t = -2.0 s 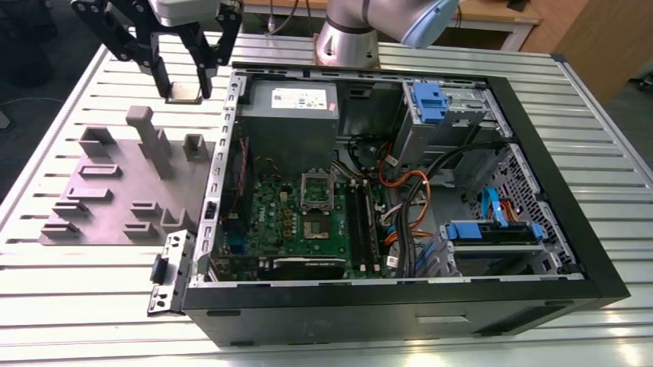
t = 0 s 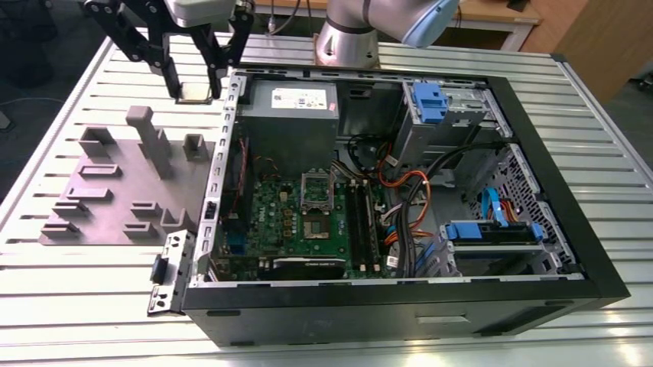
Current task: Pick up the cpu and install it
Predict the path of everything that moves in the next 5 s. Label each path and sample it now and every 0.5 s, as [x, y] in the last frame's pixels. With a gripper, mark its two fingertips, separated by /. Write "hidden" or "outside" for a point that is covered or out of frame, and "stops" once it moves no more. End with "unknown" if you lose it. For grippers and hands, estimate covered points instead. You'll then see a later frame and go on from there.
square silver CPU chip: [195, 93] [201, 93] [207, 94] [212, 94] [217, 94] [222, 94] [227, 94] [234, 94] [247, 94] [264, 95] [285, 96]
gripper: [217, 99]/[181, 98] [220, 99]/[185, 98] [227, 99]/[192, 99] [235, 99]/[199, 99] [239, 99]/[205, 99] [243, 99]/[208, 99] [247, 100]/[212, 99] [253, 100]/[219, 99] [265, 100]/[231, 99] [283, 100]/[249, 100] [303, 101]/[269, 100]

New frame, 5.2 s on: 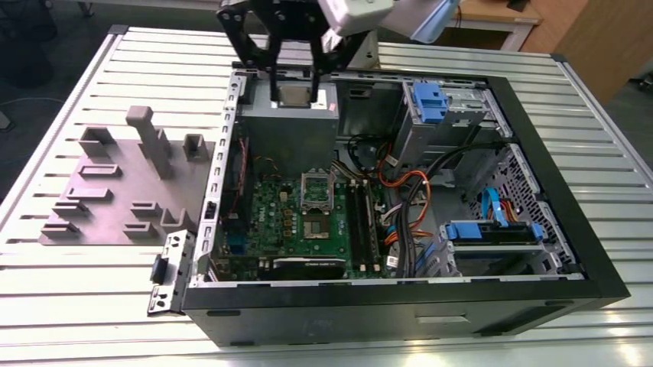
square silver CPU chip: [294, 96] [305, 97] [316, 99] [328, 100] [328, 101] [328, 103] [328, 104] [327, 105] [327, 108] stops
gripper: [311, 101]/[277, 100] [330, 102]/[297, 101] [342, 102]/[309, 102] [346, 103]/[313, 103] [346, 104]/[313, 103] [346, 104]/[313, 103] [346, 104]/[313, 103] [347, 110]/[314, 109] [346, 114]/[313, 114] stops

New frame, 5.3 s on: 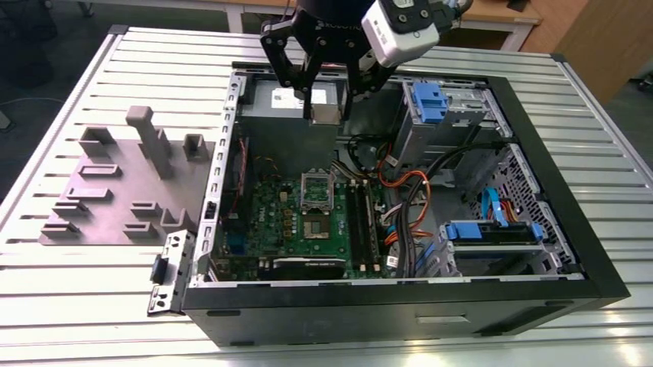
square silver CPU chip: [325, 114] [325, 117] [325, 121] [325, 122] [324, 124] [324, 130] [323, 136] [323, 143] [322, 149] [322, 153] [322, 158]
gripper: [344, 118]/[311, 117] [343, 121]/[311, 120] [343, 125]/[311, 124] [343, 126]/[311, 125] [342, 128]/[311, 127] [342, 133]/[311, 133] [342, 139]/[311, 139] [341, 145]/[311, 145] [341, 153]/[311, 152] [340, 158]/[311, 158] [340, 164]/[311, 164]

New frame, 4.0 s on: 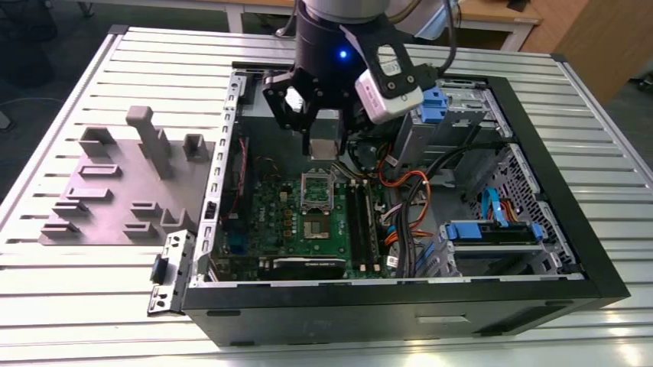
square silver CPU chip: [322, 149] [322, 153] [322, 158] [322, 161] [322, 161] [322, 163] [322, 166] [322, 173] [322, 179] stops
gripper: [341, 153]/[311, 152] [340, 158]/[311, 158] [340, 164]/[311, 164] [340, 164]/[311, 165] [340, 164]/[311, 165] [340, 165]/[311, 165] [340, 169]/[311, 169] [339, 176]/[311, 176] [340, 183]/[312, 183] stops

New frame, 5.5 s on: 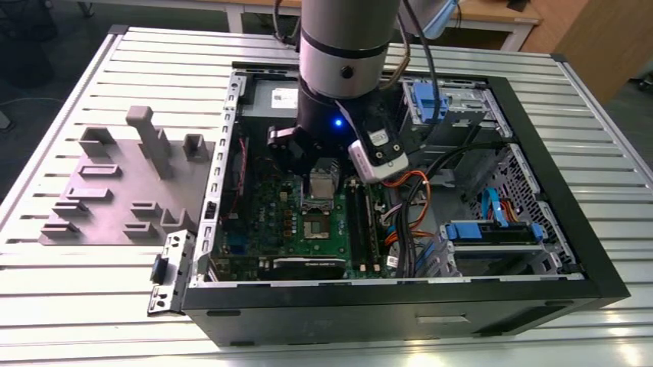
square silver CPU chip: [321, 189] [321, 194] [320, 198] [320, 203] [320, 205] [320, 206] [320, 207] stops
gripper: [339, 191]/[312, 191] [339, 196]/[312, 196] [338, 200]/[312, 200] [338, 204]/[311, 204] [338, 208]/[311, 208] stops

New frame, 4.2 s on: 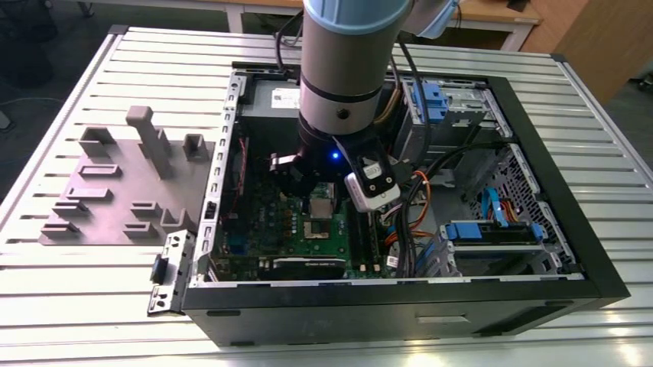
square silver CPU chip: [320, 208] [320, 210] [320, 213] [320, 215] [319, 217] [319, 219] [318, 222] stops
gripper: [338, 210]/[312, 210] [338, 211]/[312, 211] [338, 213]/[312, 213] [337, 217]/[312, 217] [337, 218]/[312, 218] [336, 221]/[311, 222] [335, 224]/[310, 225] stops

